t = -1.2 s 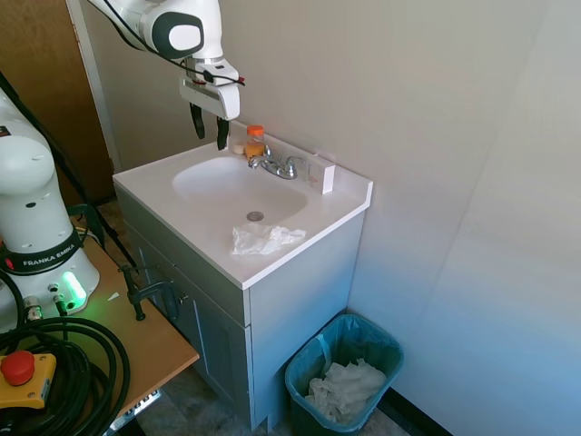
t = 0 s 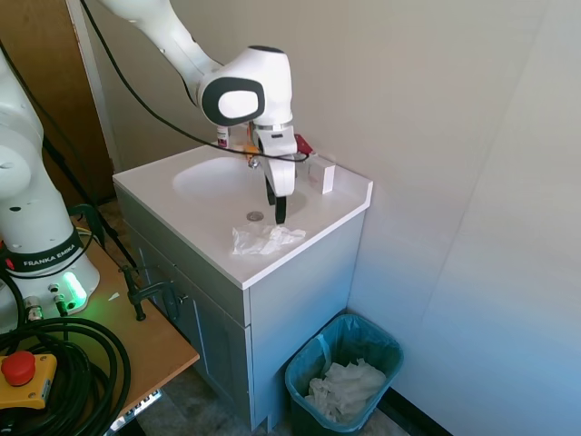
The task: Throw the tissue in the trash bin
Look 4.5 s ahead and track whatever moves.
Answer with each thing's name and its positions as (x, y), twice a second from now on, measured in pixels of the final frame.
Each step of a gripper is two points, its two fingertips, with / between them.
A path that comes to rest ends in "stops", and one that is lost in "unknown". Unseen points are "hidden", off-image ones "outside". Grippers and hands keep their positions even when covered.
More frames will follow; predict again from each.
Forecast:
crumpled white tissue: (264, 239) (265, 239) (266, 235) (265, 231) (270, 225) (305, 211) (367, 239) (370, 274) (357, 316) (345, 358)
robot gripper: (271, 204)/(280, 223) (269, 225)/(277, 243) (271, 226)/(278, 243) (273, 226)/(278, 235) (279, 223)/(281, 226) (313, 209)/(316, 213) (374, 242)/(375, 247) (376, 271)/(378, 276) (372, 250)/(375, 263) (367, 229)/(372, 249)

